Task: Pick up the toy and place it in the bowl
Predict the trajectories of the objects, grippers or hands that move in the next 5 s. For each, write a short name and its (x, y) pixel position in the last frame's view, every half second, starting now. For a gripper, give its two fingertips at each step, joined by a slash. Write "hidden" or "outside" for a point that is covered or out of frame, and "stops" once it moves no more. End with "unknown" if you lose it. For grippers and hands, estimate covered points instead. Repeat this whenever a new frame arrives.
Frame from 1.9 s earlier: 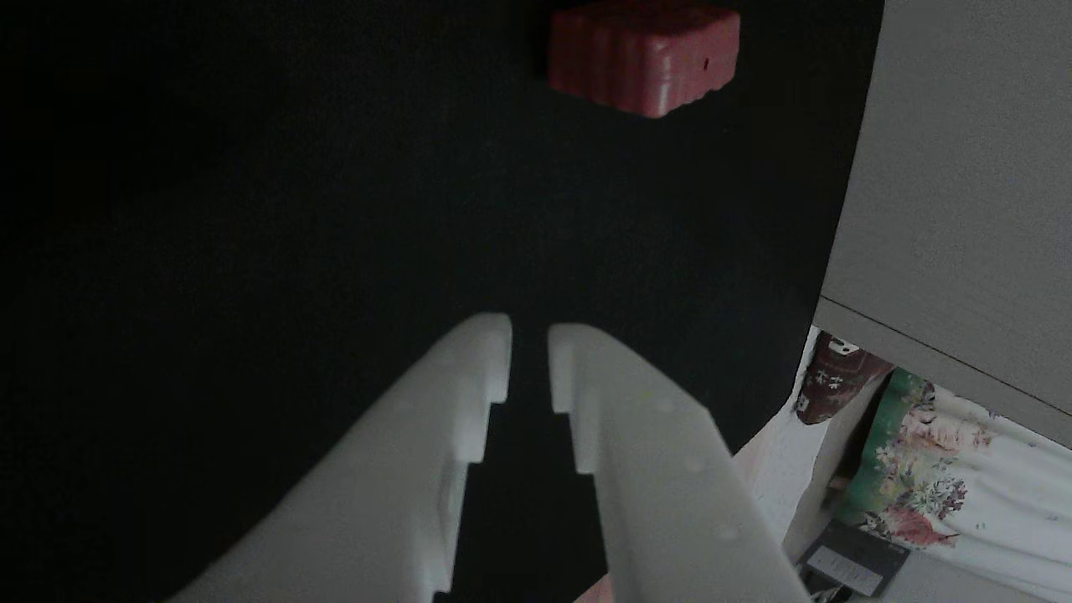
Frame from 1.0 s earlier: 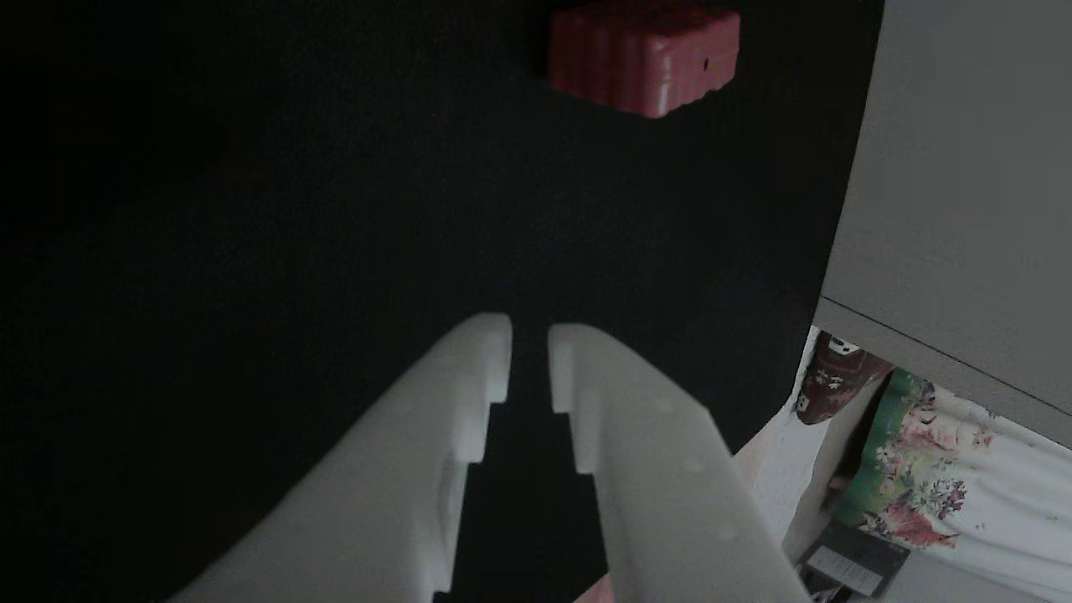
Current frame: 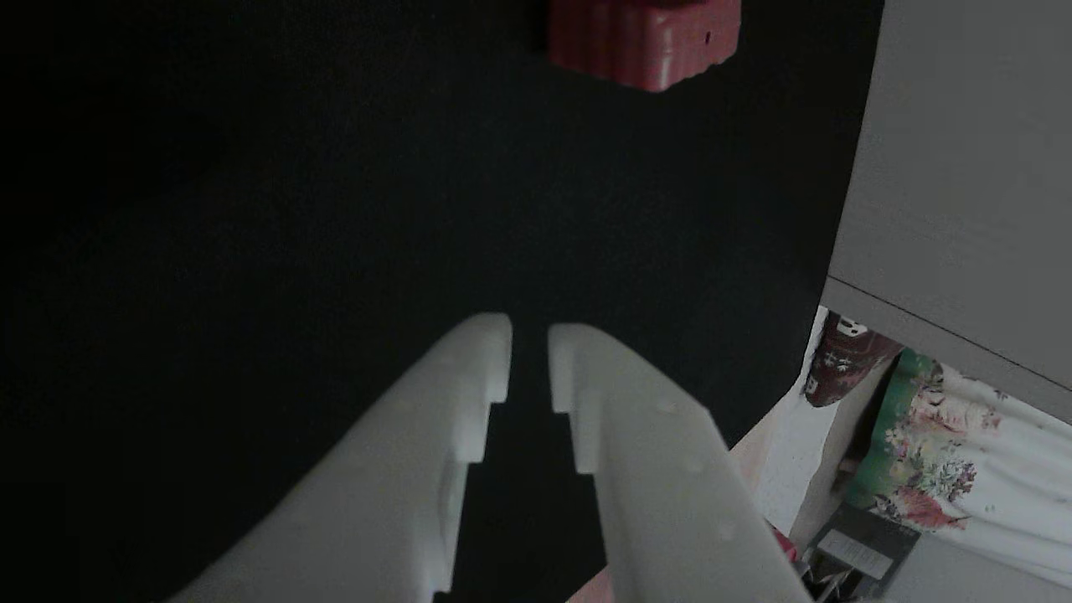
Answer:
red plastic toy block: (645, 34) (646, 34) (660, 23) (540, 119) (543, 172) (523, 154) (523, 158) (518, 195) (521, 230) (523, 213) (518, 182)
white robot gripper: (499, 317)/(559, 327) (499, 317)/(559, 327) (499, 315)/(559, 325) (499, 315)/(561, 325) (502, 314)/(562, 324) (503, 313)/(563, 323) (503, 313)/(563, 323) (500, 314)/(561, 325) (499, 316)/(559, 327) (499, 317)/(559, 328) (499, 317)/(591, 325)

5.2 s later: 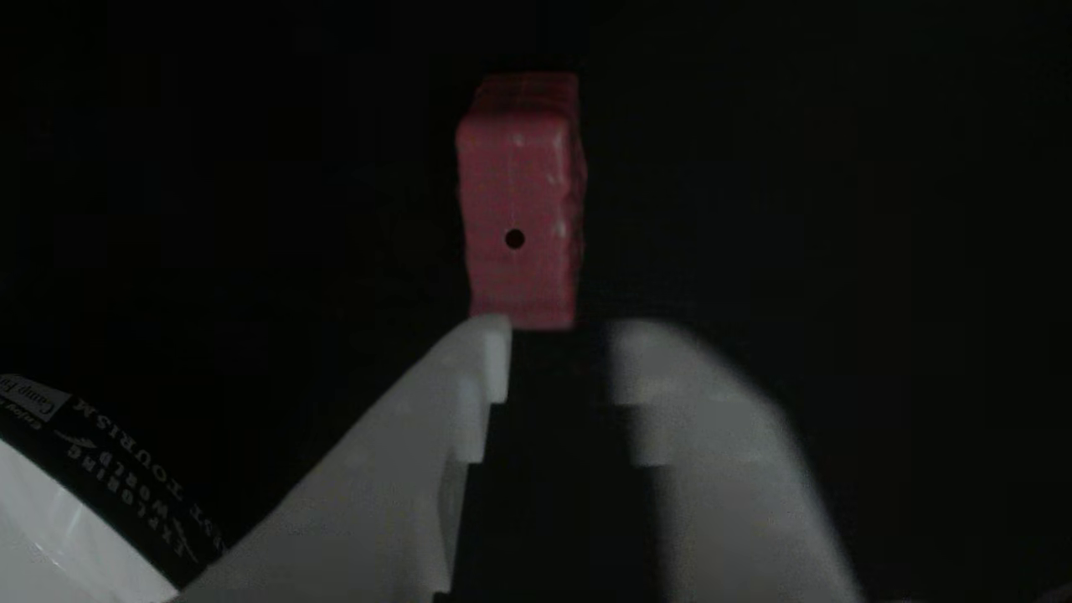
red plastic toy block: (521, 203) (565, 240) (585, 241) (580, 331) (574, 420) (574, 420) (576, 422) (573, 428) (574, 431) (468, 402) hidden
white robot gripper: (499, 317)/(623, 322) (499, 317)/(869, 335) (499, 317)/(869, 335) (497, 316)/(762, 329) (496, 315)/(655, 323) (496, 315)/(655, 323) (498, 317)/(657, 323) (495, 325)/(653, 333) (497, 328)/(654, 337) (498, 328)/(738, 339) (497, 332)/(717, 343)

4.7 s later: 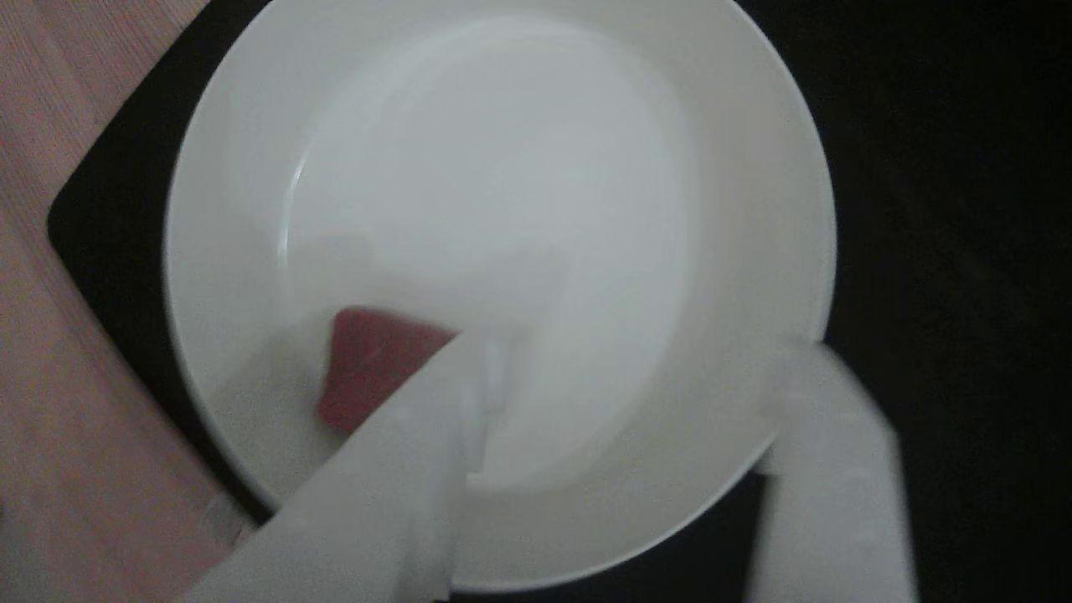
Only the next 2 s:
white robot gripper: (498, 328)/(794, 340) (497, 334)/(666, 346) (496, 338)/(563, 350) stops

